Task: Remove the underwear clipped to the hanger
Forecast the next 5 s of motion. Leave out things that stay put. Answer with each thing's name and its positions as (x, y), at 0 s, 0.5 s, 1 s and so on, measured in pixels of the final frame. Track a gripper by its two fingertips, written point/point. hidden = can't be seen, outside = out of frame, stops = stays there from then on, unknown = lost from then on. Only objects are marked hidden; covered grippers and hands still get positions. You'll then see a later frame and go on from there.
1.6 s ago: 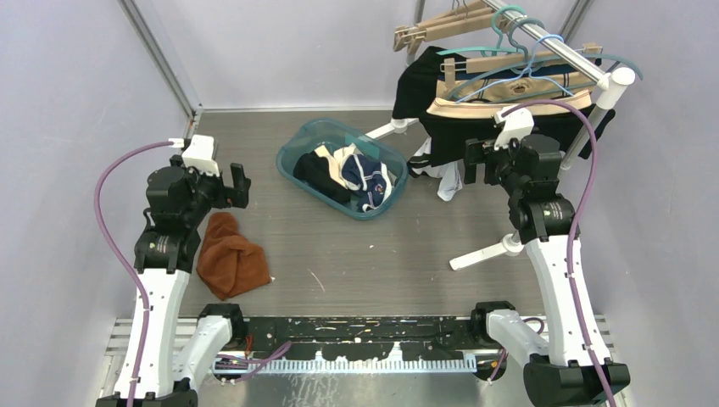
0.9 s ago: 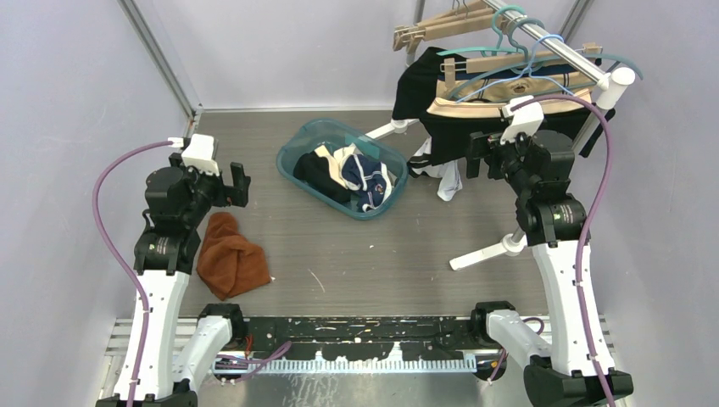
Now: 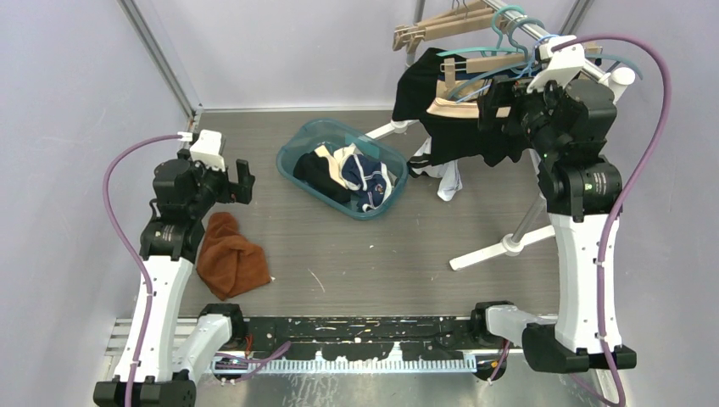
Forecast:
black underwear with beige waistband: (511, 128) (511, 128) (511, 128) (511, 128) (512, 128) (513, 128) (513, 128) (518, 122) (526, 111) (533, 103) (512, 123)
light blue wire hanger: (520, 85) (520, 85) (520, 85) (520, 85) (521, 85) (522, 84) (522, 83) (521, 83) (520, 82) (518, 82) (501, 104)
robot's right gripper: (480, 98)/(525, 93) (480, 85)/(513, 87) (479, 84)/(501, 89) (480, 81)/(498, 86) (483, 82)/(495, 85) (492, 80)/(500, 83) (489, 83)/(501, 87) (485, 81)/(491, 83) (487, 83)/(489, 84) (484, 89)/(486, 90) (466, 118)/(468, 118)

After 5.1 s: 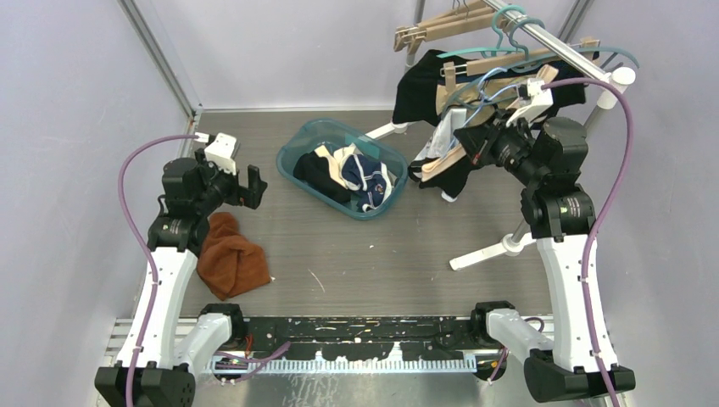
black underwear with beige waistband: (499, 132) (466, 157) (436, 206) (424, 211) (386, 225) (367, 241) (365, 248) (363, 252) (336, 234) (324, 231) (323, 232)
light blue wire hanger: (490, 117) (457, 153) (442, 193) (426, 209) (387, 218) (364, 225) (359, 225) (354, 219) (333, 199) (322, 195) (321, 196)
robot's left gripper: (232, 171)/(266, 182) (255, 165)/(282, 186) (277, 176)/(297, 205) (292, 174)/(305, 208) (314, 176)/(317, 215) (321, 186)/(314, 226) (331, 212)/(328, 227) (327, 220)/(327, 221) (306, 205)/(306, 206) (291, 208)/(291, 209) (293, 209)/(293, 210)
robot's right gripper: (456, 131)/(458, 131) (437, 186)/(438, 185) (434, 233)/(435, 231) (429, 243)/(430, 241) (399, 241)/(399, 240) (384, 241)/(384, 240) (380, 239)/(380, 238) (379, 235)/(380, 229) (393, 226)/(401, 198) (408, 222)/(417, 197) (398, 216)/(402, 200)

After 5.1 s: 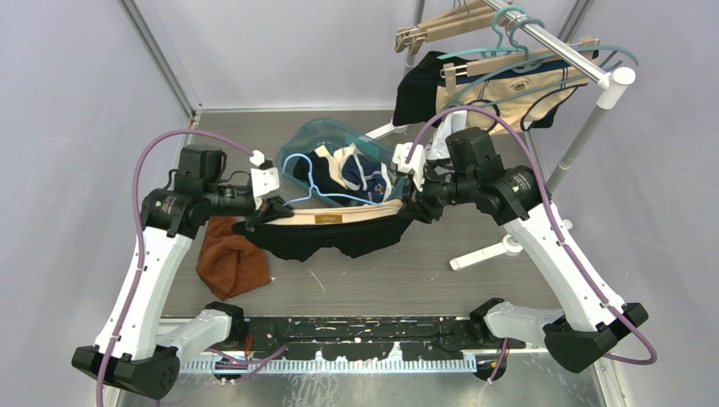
black underwear with beige waistband: (324, 232) (332, 229) (340, 226) (343, 226) (342, 228) (332, 228) (298, 236) (282, 241) (285, 241) (293, 241) (314, 235)
light blue wire hanger: (321, 197) (326, 193) (331, 190) (335, 185) (341, 181) (347, 183) (346, 194) (353, 204) (362, 209) (369, 211) (389, 205)
robot's left gripper: (293, 211)/(293, 212) (293, 212)/(293, 213) (290, 208)/(291, 210) (290, 207)/(290, 208) (296, 201)/(297, 202) (300, 197)/(300, 198) (301, 199)/(301, 200) (311, 206)/(312, 207) (319, 209)/(319, 210) (320, 208)/(320, 219) (297, 184)/(305, 222)
robot's right gripper: (398, 214)/(400, 203) (402, 208)/(403, 206) (419, 198)/(420, 196) (426, 203)/(427, 202) (420, 205)/(421, 204) (418, 210)/(422, 203) (421, 213)/(439, 185) (401, 217)/(412, 182) (381, 211)/(383, 203) (385, 211)/(385, 209) (406, 207)/(406, 206)

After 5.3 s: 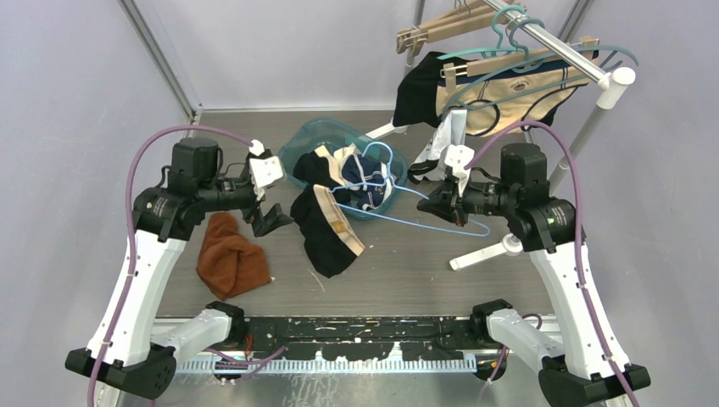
black underwear with beige waistband: (326, 232) (330, 237) (333, 242) (333, 240) (319, 235) (308, 234) (304, 237) (299, 241) stops
light blue wire hanger: (400, 202) (404, 203) (406, 203) (406, 202) (404, 196) (412, 190) (427, 184) (442, 178) (487, 169) (533, 160) (573, 152)
robot's left gripper: (281, 181)/(294, 219) (286, 189)/(299, 223) (306, 196)/(310, 219) (309, 212)/(311, 223) (300, 214)/(300, 215) (270, 206)/(270, 207) (279, 212)/(280, 215) (276, 210)/(287, 238) (277, 196)/(291, 228) stops
robot's right gripper: (417, 205)/(418, 204) (418, 205)/(418, 204) (419, 205)/(419, 203) (420, 203)/(420, 201) (423, 198)/(423, 197) (427, 193)/(427, 192) (433, 187)/(434, 186) (457, 184)/(458, 183) (514, 195)/(516, 195) (559, 178)/(561, 178) (567, 162)/(569, 163)

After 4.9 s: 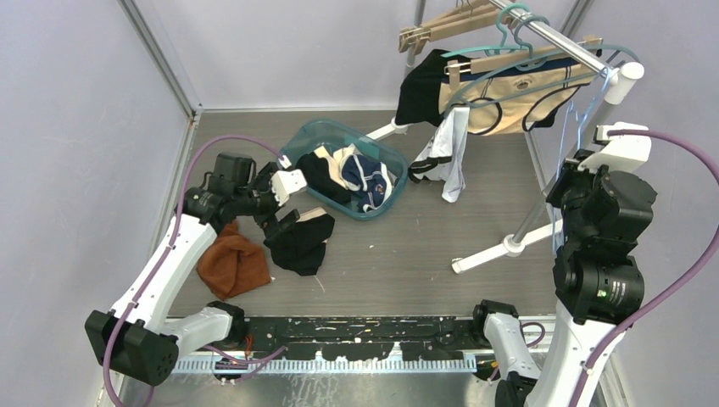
light blue wire hanger: (573, 152) (579, 146) (585, 138) (584, 136) (579, 134) (572, 135) (570, 137) (571, 127) (578, 127) (587, 126) (572, 128)
robot's left gripper: (278, 195)/(293, 226) (281, 195)/(295, 226) (289, 181)/(303, 210) (293, 182)/(306, 211) (293, 182)/(306, 211) (293, 183)/(307, 212) (290, 187)/(303, 217) (285, 188)/(301, 219) (279, 192)/(297, 220) (270, 198)/(289, 225) (261, 228)/(276, 256)
robot's right gripper: (567, 165)/(569, 165) (568, 135)/(570, 135) (579, 140)/(581, 141) (577, 134)/(579, 135) (569, 129)/(570, 129) (554, 143)/(570, 148) (531, 151)/(580, 159) (517, 158)/(573, 147) (464, 168)/(496, 139) (404, 173)/(420, 141) (381, 242)/(387, 209)

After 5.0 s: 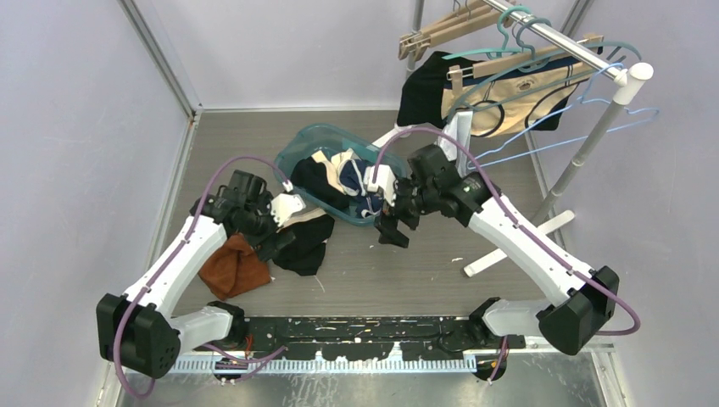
black underwear with beige waistband: (299, 241) (300, 243) (300, 244) (292, 237) (289, 222) (305, 185) (319, 160) (325, 145) (327, 161) (328, 171) (328, 171)
robot's left gripper: (261, 227)/(277, 255) (277, 236)/(288, 261) (286, 254)/(288, 258) (279, 247)/(280, 249) (277, 212)/(278, 215) (293, 167)/(295, 169) (310, 153)/(312, 156) (319, 131)/(321, 133) (315, 157)/(316, 159) (306, 162)/(323, 185) (289, 144)/(309, 171)
robot's right gripper: (380, 240)/(387, 207) (383, 257)/(389, 226) (388, 243)/(399, 213) (390, 241)/(401, 212) (392, 237)/(403, 208) (393, 234)/(406, 206) (396, 231)/(411, 204) (399, 228)/(415, 202) (399, 228)/(415, 202) (400, 228)/(415, 202) (386, 222)/(399, 191)

